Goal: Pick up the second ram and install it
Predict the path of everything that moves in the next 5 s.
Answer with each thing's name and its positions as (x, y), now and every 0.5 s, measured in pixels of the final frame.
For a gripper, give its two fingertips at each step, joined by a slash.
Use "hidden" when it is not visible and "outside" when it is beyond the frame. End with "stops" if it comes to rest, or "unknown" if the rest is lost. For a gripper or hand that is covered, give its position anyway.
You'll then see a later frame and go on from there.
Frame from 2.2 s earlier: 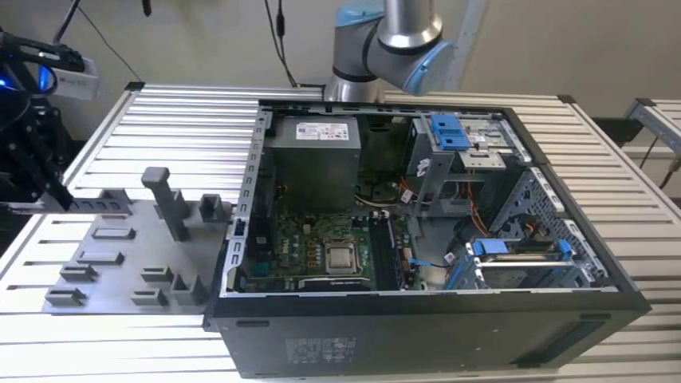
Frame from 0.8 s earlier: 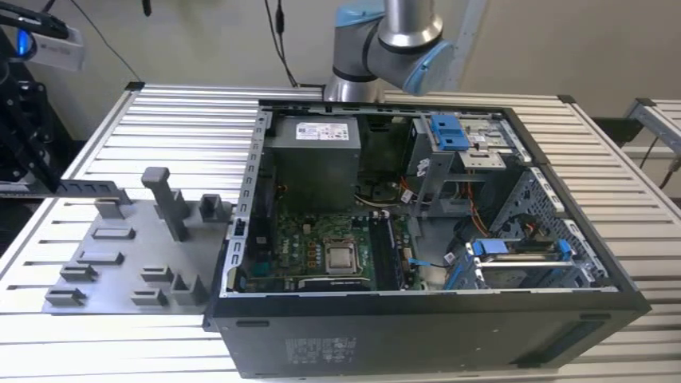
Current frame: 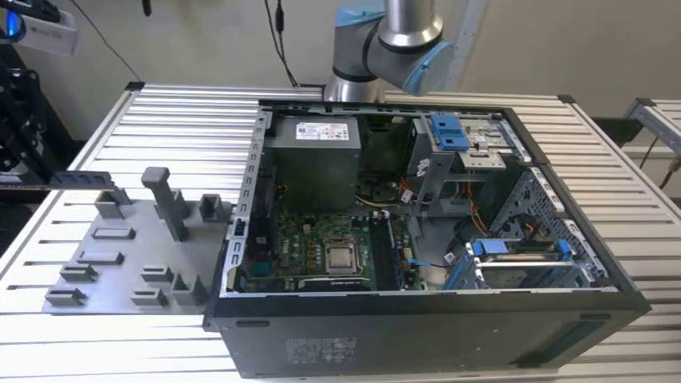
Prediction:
RAM stick: (39, 180) (35, 174) (30, 169) (25, 163) (21, 157) (17, 151) (13, 145) (9, 138) (6, 132) (3, 125) (0, 120)
gripper: (47, 182)/(45, 185) (43, 177)/(41, 180) (39, 172)/(37, 175) (35, 166)/(32, 169) (30, 159)/(27, 162) (25, 153)/(22, 156) (20, 147)/(18, 150) (16, 141)/(13, 144) (10, 133)/(7, 137) (5, 126)/(2, 130) (2, 123)/outside

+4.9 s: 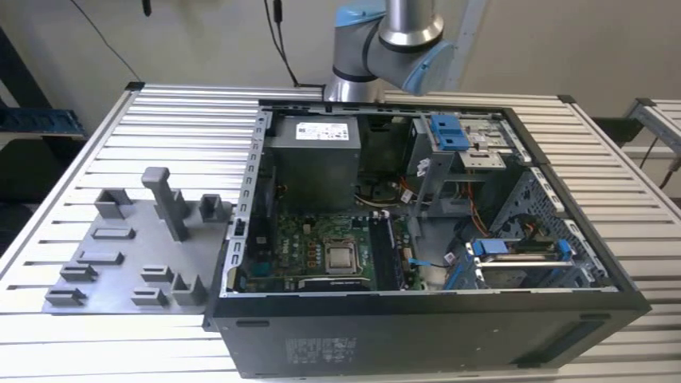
RAM stick: (0, 120) (0, 120) (1, 120) (7, 120) (14, 120) (22, 120) (32, 120) (41, 120) (51, 120) (60, 120) (69, 121)
gripper: (2, 123)/outside (2, 123)/outside (9, 123)/(6, 126) (15, 123)/(12, 126) (22, 123)/(19, 126) (28, 123)/(25, 126) (37, 123)/(34, 126) (46, 123)/(43, 126) (54, 123)/(52, 127) (63, 123)/(60, 127) (71, 124)/(69, 127)

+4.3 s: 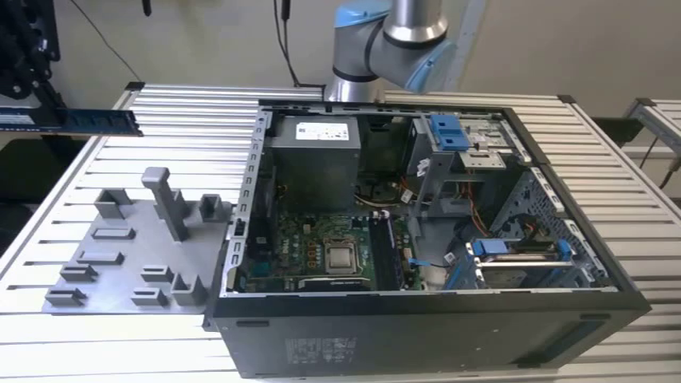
RAM stick: (56, 120) (65, 121) (75, 121) (84, 121) (92, 121) (100, 121) (109, 121) (121, 121) (132, 121) (143, 121) (150, 122)
gripper: (60, 123)/(57, 127) (67, 123)/(65, 127) (76, 124)/(74, 127) (85, 124)/(83, 127) (93, 124)/(91, 127) (101, 124)/(99, 127) (109, 124)/(107, 127) (121, 124)/(119, 127) (131, 124)/(130, 127) (141, 124)/(140, 127) (151, 124)/(149, 127)

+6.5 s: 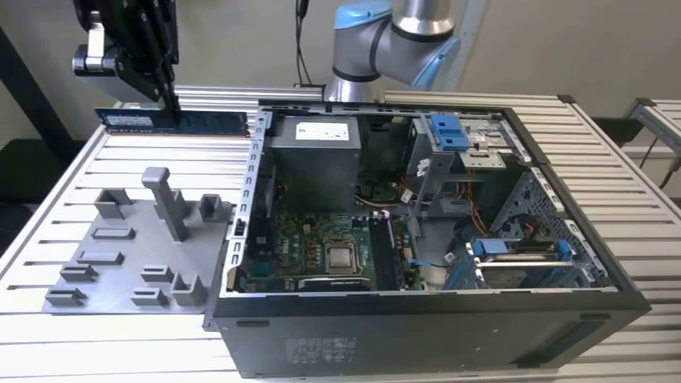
RAM stick: (173, 122) (179, 122) (185, 122) (193, 122) (200, 122) (207, 122) (217, 122) (230, 123) (242, 123) (253, 123) (264, 123)
gripper: (172, 124)/(171, 127) (178, 124)/(177, 127) (183, 124)/(182, 127) (189, 124)/(188, 127) (195, 124)/(194, 127) (203, 124)/(202, 127) (214, 124)/(213, 127) (227, 124)/(226, 127) (239, 124)/(238, 127) (250, 124)/(249, 128) (261, 124)/(261, 128)

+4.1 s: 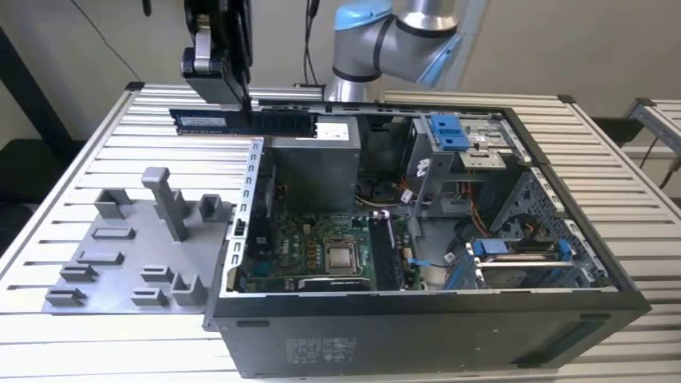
RAM stick: (245, 123) (255, 123) (266, 123) (277, 123) (287, 123) (297, 123) (308, 123) (318, 123) (328, 124) (337, 124) (347, 124)
gripper: (241, 124)/(241, 127) (252, 124)/(252, 128) (264, 124)/(263, 128) (274, 125)/(274, 128) (284, 125)/(284, 128) (294, 125)/(294, 128) (304, 125)/(304, 128) (313, 125)/(313, 128) (323, 125)/(323, 128) (332, 125)/(332, 128) (341, 125)/(341, 128)

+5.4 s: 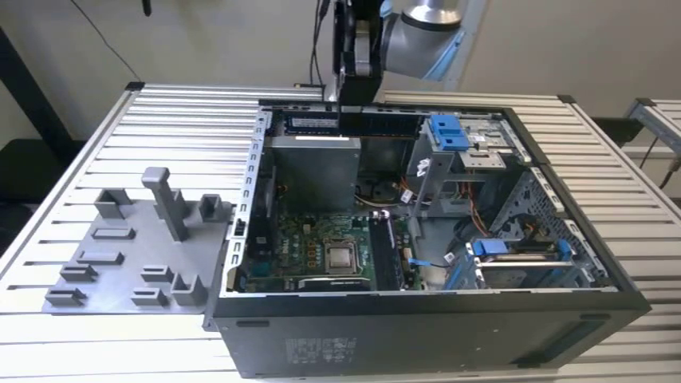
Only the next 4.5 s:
RAM stick: (354, 124) (363, 124) (372, 124) (381, 124) (389, 124) (397, 124) (405, 125) (415, 125) (422, 126) (426, 126)
gripper: (348, 125)/(348, 128) (357, 125)/(357, 128) (366, 125)/(367, 128) (375, 125)/(376, 128) (383, 125)/(384, 128) (391, 125)/(392, 128) (398, 125)/(399, 128) (409, 126)/(410, 128) (418, 126)/(419, 129) (420, 126)/(421, 129)

